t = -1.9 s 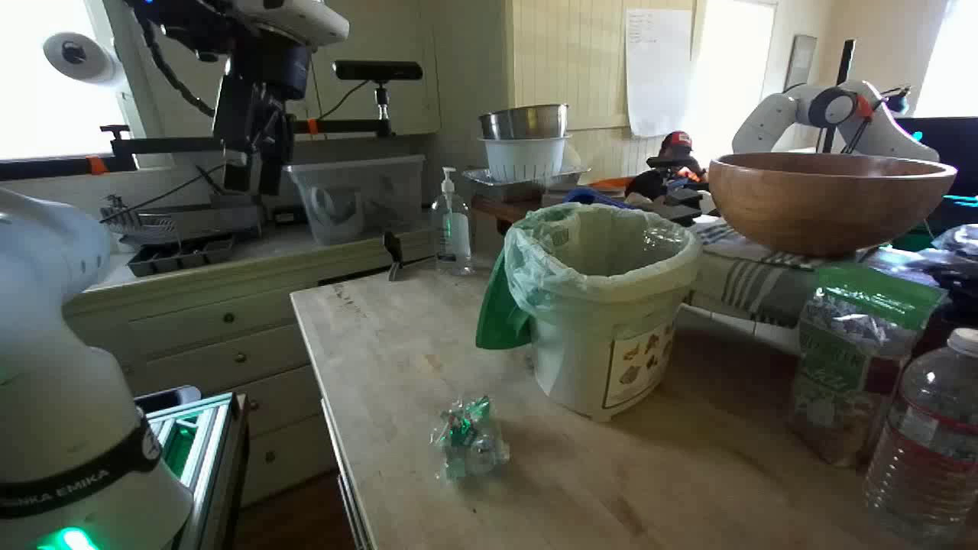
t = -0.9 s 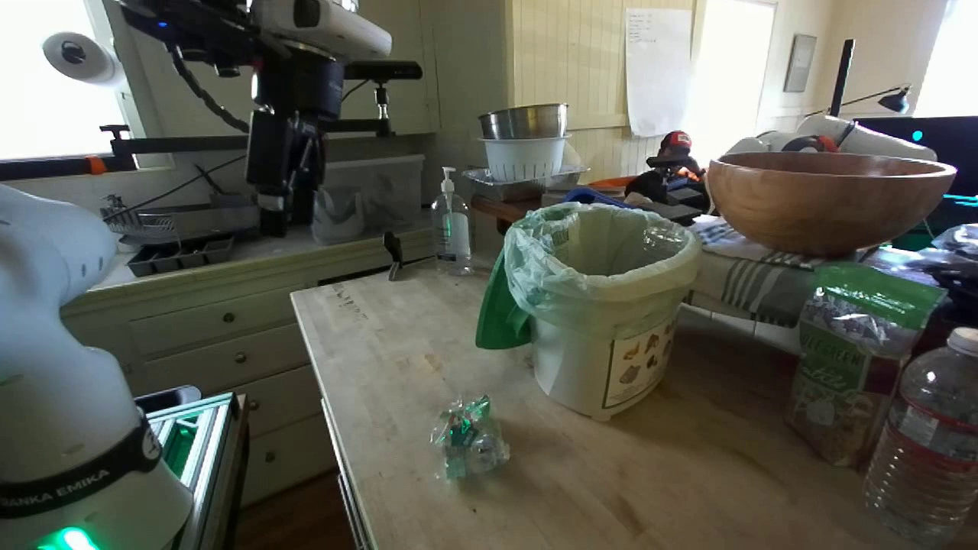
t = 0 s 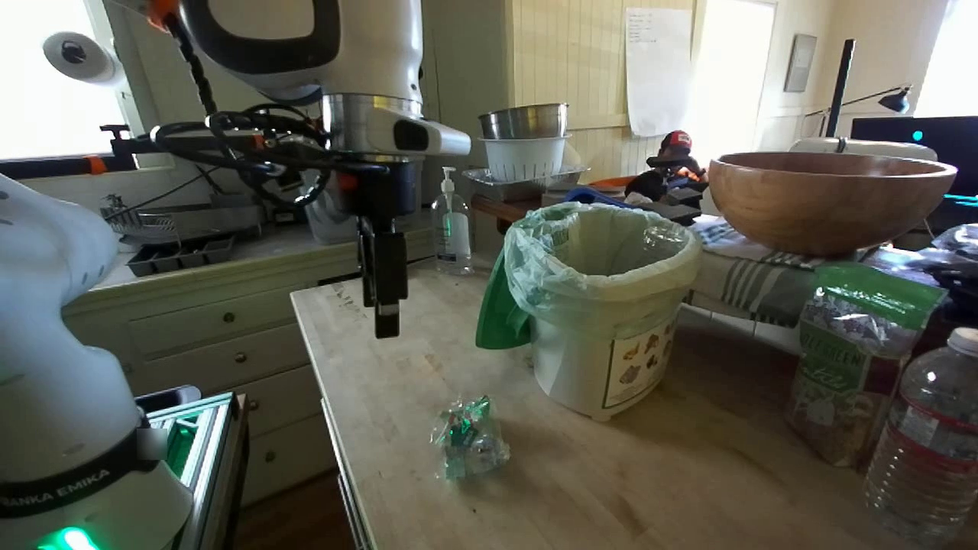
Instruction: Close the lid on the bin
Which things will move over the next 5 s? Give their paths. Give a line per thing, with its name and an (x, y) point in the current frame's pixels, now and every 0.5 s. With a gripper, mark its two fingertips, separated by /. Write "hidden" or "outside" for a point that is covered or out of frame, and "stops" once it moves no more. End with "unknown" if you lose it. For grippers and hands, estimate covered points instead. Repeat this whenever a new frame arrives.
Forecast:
gripper: (388, 336)/(374, 308) (389, 337)/(375, 309) (418, 338)/(393, 311) (452, 346)/(410, 318) (459, 341)/(413, 314) (471, 332)/(424, 307) (480, 332)/(433, 308) (490, 332)/(446, 307) (487, 326)/(445, 301) (499, 320)/(459, 297) (499, 311)/(466, 281)

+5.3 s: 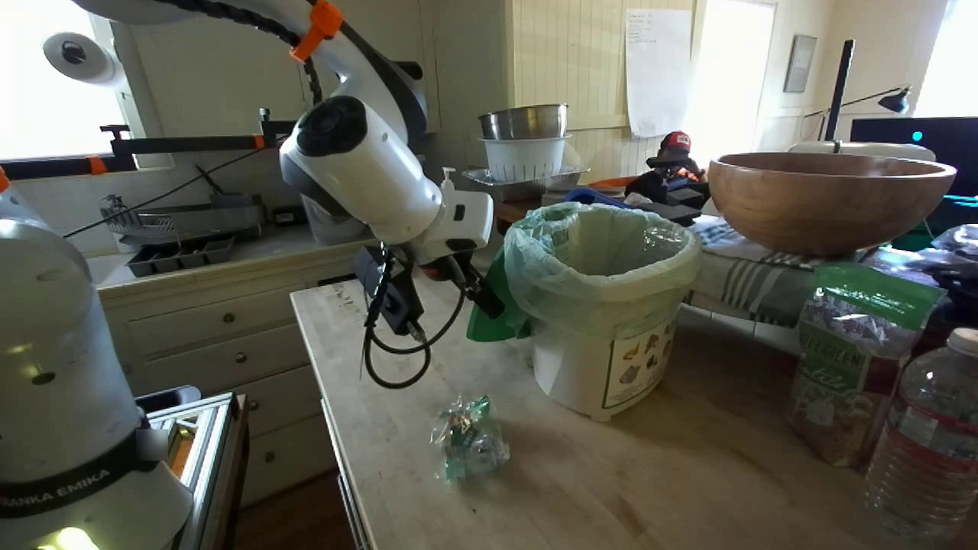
white compost bin with green liner: (601, 307) (600, 303) (599, 301) (600, 299) (602, 299) (605, 299) (612, 303) (623, 310) stops
green bin lid: (503, 295) (504, 286) (503, 279) (504, 273) (508, 277) (513, 282) (520, 291) (530, 303) (536, 310) (535, 309) (528, 304)
gripper: (496, 311)/(465, 279) (484, 320)/(455, 285) (492, 301)/(463, 266) (495, 284)/(472, 244) (498, 271)/(478, 229) (513, 272)/(491, 229) (527, 278)/(501, 234) (547, 304)/(518, 256) (539, 343)/(514, 291) (529, 353)/(505, 302) (514, 347)/(491, 297)

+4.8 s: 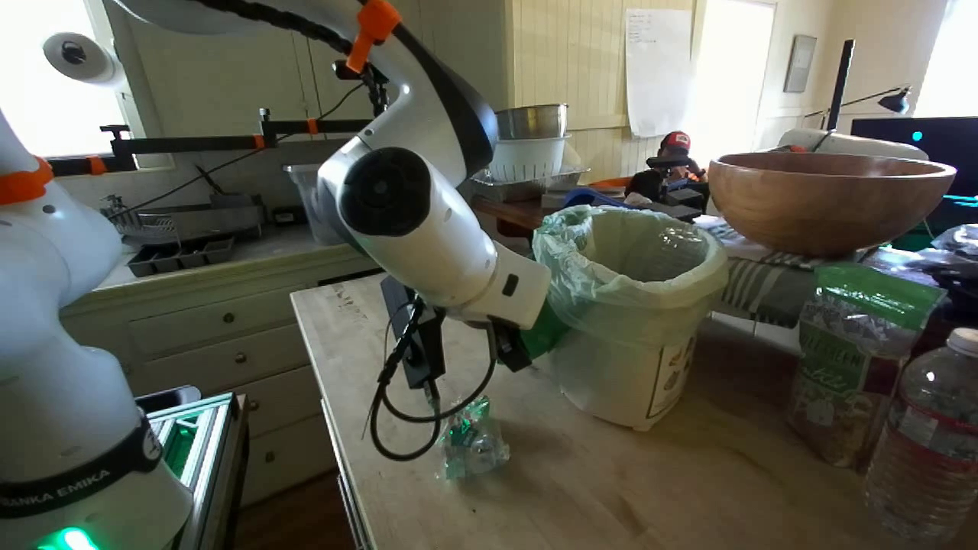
white compost bin with green liner: (628, 313) (623, 310) (620, 308) (620, 306) (628, 306) (636, 306) (634, 303) (622, 302) (602, 307) (591, 309) (582, 312)
green bin lid: (532, 307) (523, 297) (516, 286) (511, 274) (510, 259) (512, 240) (510, 224) (501, 217) (480, 222) (470, 218) (464, 215)
gripper: (519, 353)/(497, 302) (508, 336)/(485, 287) (505, 311)/(482, 263) (504, 298)/(491, 271) (498, 281)/(497, 278) (495, 263)/(494, 260) (483, 235)/(483, 231) (476, 230)/(476, 226) (439, 239)/(439, 235) (419, 238)/(420, 234) (406, 221)/(407, 217)

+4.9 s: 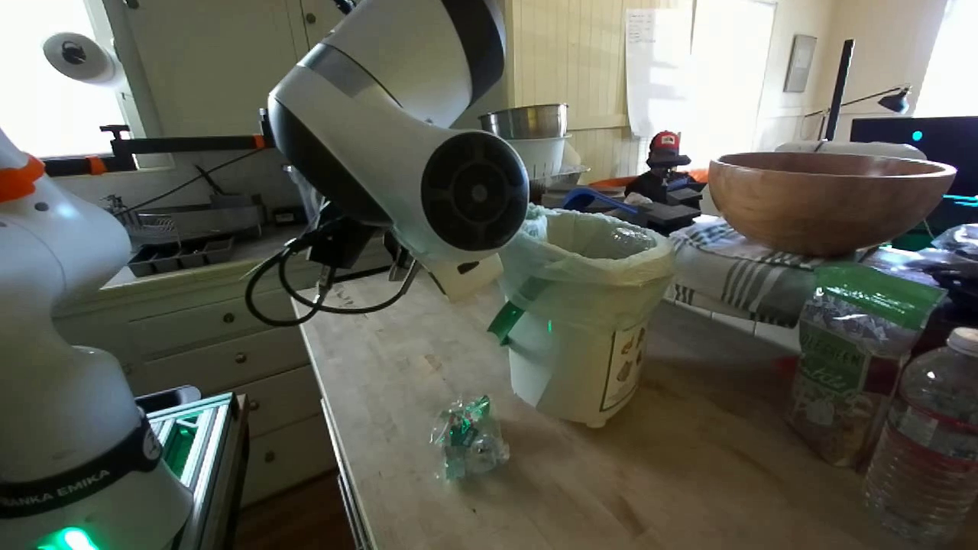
white compost bin with green liner: (582, 310) (583, 316) (586, 321) (601, 324) (602, 322) (585, 307) stops
green bin lid: (463, 215) (466, 215) (471, 214) (484, 215) (483, 214) (474, 224) (478, 214) (482, 202) (487, 189) (490, 183) (496, 175)
gripper: (409, 227)/(410, 223) (403, 214)/(405, 210) (400, 200)/(403, 196) (424, 187)/(427, 183) (425, 177)/(428, 173) (411, 179)/(414, 176) (422, 172)/(425, 169) (428, 157)/(431, 153) (423, 161)/(442, 139) (420, 173)/(462, 121) (435, 163)/(477, 106)

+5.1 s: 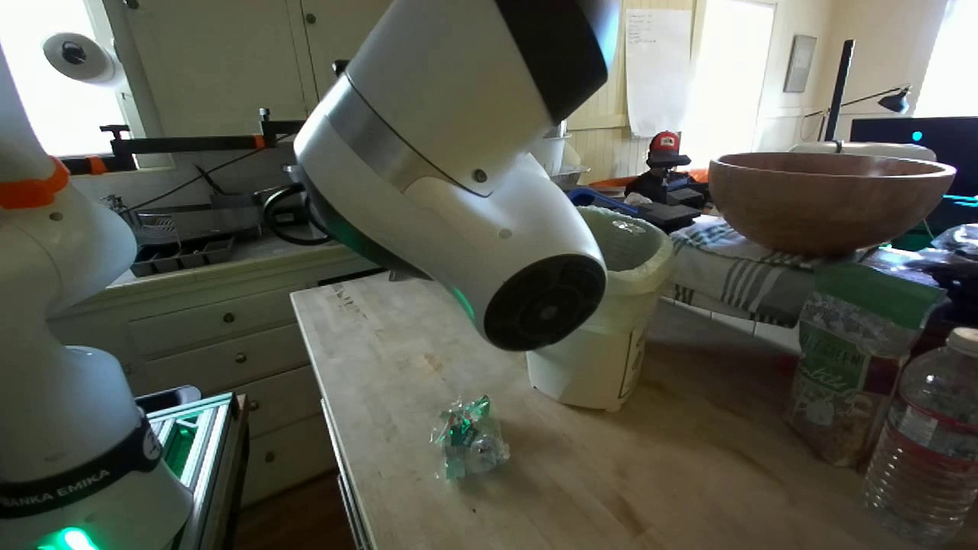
white compost bin with green liner: (590, 304) (590, 304) (601, 304) (605, 304) (610, 303) (616, 303) (619, 302) (620, 302) (628, 302) (640, 304) (648, 305)
green bin lid: (497, 174) (505, 163) (515, 154) (524, 150) (529, 149) (534, 148) (538, 149) (542, 151) (556, 147) (573, 145) (581, 147)
gripper: (438, 162)/(480, 104) (466, 161)/(505, 99) (489, 162)/(525, 95) (493, 151)/(526, 80) (500, 147)/(532, 75) (506, 138)/(539, 64) (505, 143)/(549, 76) (519, 143)/(568, 78) (530, 121)/(579, 50) (546, 111)/(599, 35) (569, 110)/(624, 33)

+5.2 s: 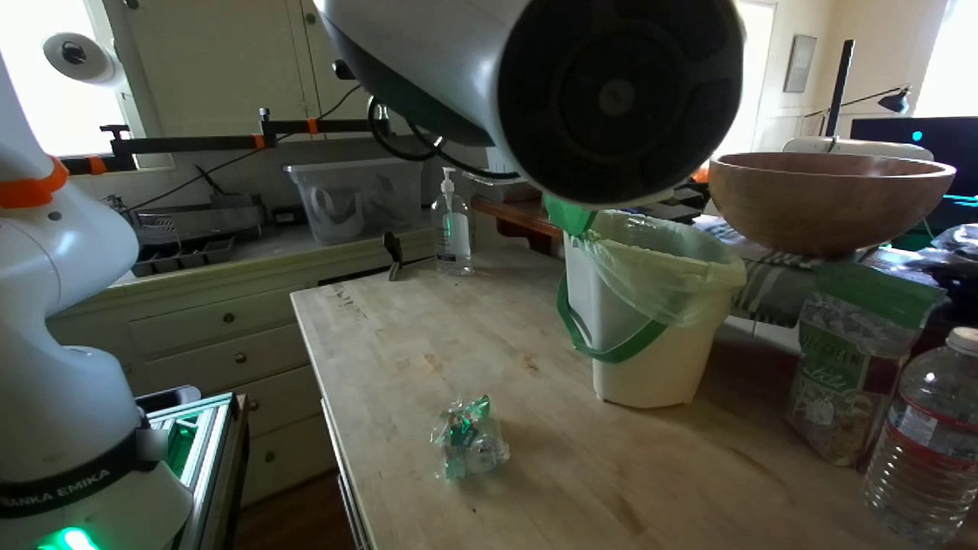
green bin lid: (584, 148) (588, 155) (586, 155) (582, 152) (578, 148) (576, 147) (596, 178) (615, 210) (633, 237) stops
gripper: (579, 110)/(633, 32) (589, 117)/(637, 41) (577, 123)/(611, 46) (574, 119)/(592, 39) (559, 126)/(566, 62) (564, 86)/(565, 63) (575, 112)/(575, 111) (577, 132)/(577, 129) (555, 179)/(559, 141) (519, 201)/(526, 155) (506, 189)/(496, 162)

